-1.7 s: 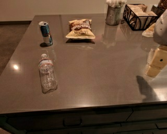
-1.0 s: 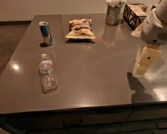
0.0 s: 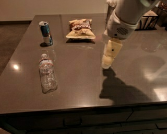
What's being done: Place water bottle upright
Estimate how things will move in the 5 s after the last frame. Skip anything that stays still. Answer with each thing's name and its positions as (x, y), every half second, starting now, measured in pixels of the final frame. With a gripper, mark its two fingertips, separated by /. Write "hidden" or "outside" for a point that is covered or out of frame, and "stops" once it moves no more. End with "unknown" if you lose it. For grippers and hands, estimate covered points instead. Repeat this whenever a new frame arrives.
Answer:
clear plastic water bottle: (47, 72) (47, 72) (47, 72) (47, 72) (47, 72) (47, 72) (47, 72) (47, 72) (47, 72) (48, 71) (50, 67)
robot gripper with yellow fingers: (105, 67)/(105, 34) (91, 67)/(96, 35) (77, 66)/(87, 37) (66, 66)/(82, 38) (64, 66)/(82, 40) (53, 65)/(81, 45) (42, 64)/(76, 49) (33, 65)/(71, 52) (31, 69)/(66, 56) (32, 71)/(62, 59) (38, 67)/(57, 59)

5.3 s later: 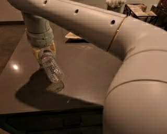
clear plastic water bottle: (51, 65) (59, 59) (64, 58) (62, 55) (62, 51) (63, 45) (65, 40) (69, 42) (73, 44) (74, 45) (76, 47)
robot gripper with yellow fingers: (41, 65)/(53, 59) (47, 58)/(58, 52) (51, 58)/(60, 50) (50, 53)/(59, 45) (50, 48)/(59, 39) (52, 43)/(60, 32) (53, 37)/(61, 25) (58, 39)/(66, 27) (62, 40)/(72, 29) (64, 42)/(74, 31) (66, 43)/(75, 32)

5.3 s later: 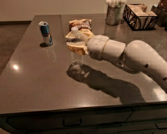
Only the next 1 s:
robot gripper with yellow fingers: (67, 44)/(76, 33) (68, 45)/(78, 34) (67, 46)/(79, 32)

